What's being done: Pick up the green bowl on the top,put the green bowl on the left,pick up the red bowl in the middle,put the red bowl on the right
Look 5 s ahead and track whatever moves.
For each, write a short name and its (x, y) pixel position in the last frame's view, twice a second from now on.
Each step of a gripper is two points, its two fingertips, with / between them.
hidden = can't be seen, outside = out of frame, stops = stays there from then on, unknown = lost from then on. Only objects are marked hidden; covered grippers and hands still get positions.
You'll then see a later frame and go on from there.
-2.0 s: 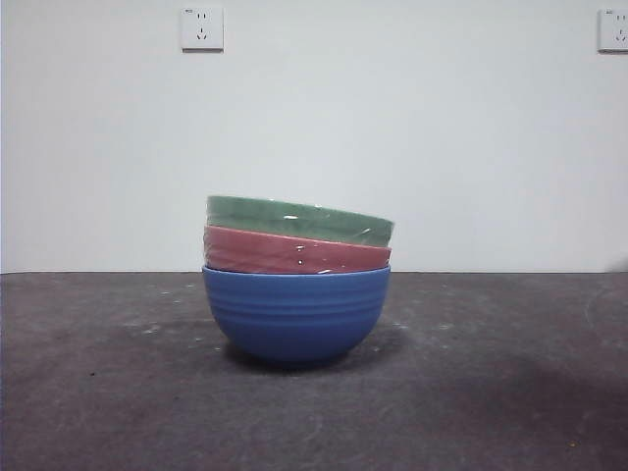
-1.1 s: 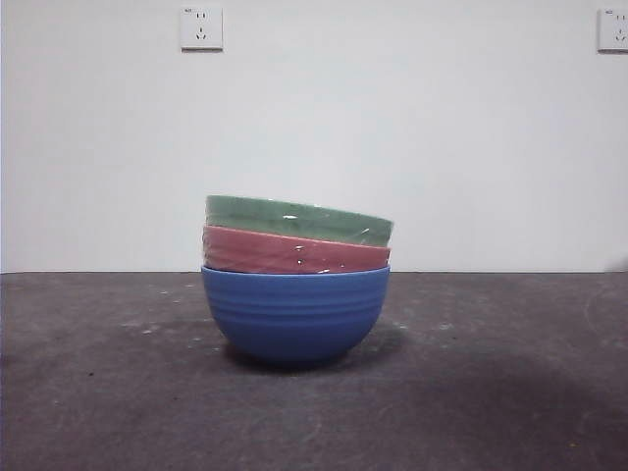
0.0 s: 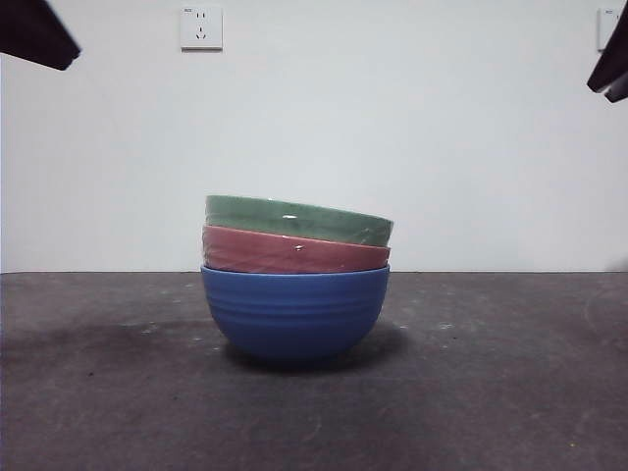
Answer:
green bowl: (296, 252) (296, 252) (296, 252) (296, 252) (296, 252) (284, 230) (209, 125) (123, 211) (94, 312) stops
left gripper: (78, 52)/(65, 69) (235, 12)/(201, 72) (298, 203)/(286, 205) (295, 209)/(288, 206) (297, 204)/(291, 202) (302, 194)/(294, 191) (246, 90)/(238, 87) (173, 184)/(164, 179) (146, 295)/(129, 285) (138, 222)/(90, 215) (78, 0)/(25, 25)
right gripper: (593, 89)/(609, 100) (582, 81)/(619, 105) (582, 81)/(619, 105) (582, 81)/(619, 105) (582, 81)/(619, 105) (582, 81)/(619, 105) (582, 81)/(620, 105) (583, 81)/(620, 105) (574, 75)/(611, 99) (479, 58)/(518, 89) (273, 113)/(316, 145)

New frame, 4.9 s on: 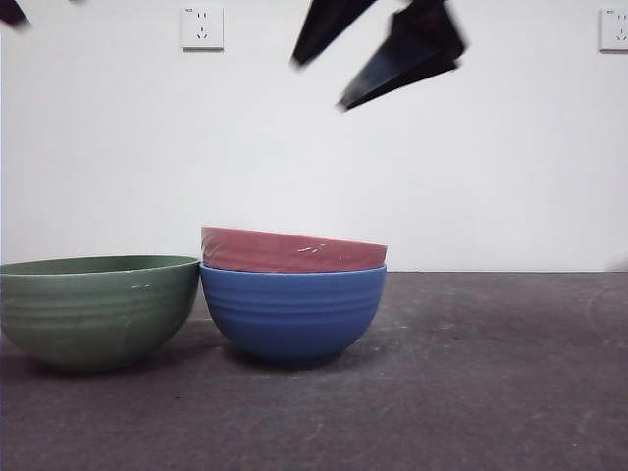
red bowl: (292, 280) (292, 280) (297, 273) (344, 172) (494, 235) (521, 300) (518, 314) stops
left gripper: (78, 0)/(25, 25) outside outside outside outside outside outside (47, 37)/(41, 45) (47, 46)/(41, 55) (28, 45)/(21, 53) outside
right gripper: (295, 65)/(341, 108) (218, 232)/(258, 236) (237, 253)/(249, 245) (282, 150)/(293, 143) (425, 216)/(435, 208) (441, 279)/(460, 269) (442, 100)/(469, 101) outside outside outside outside

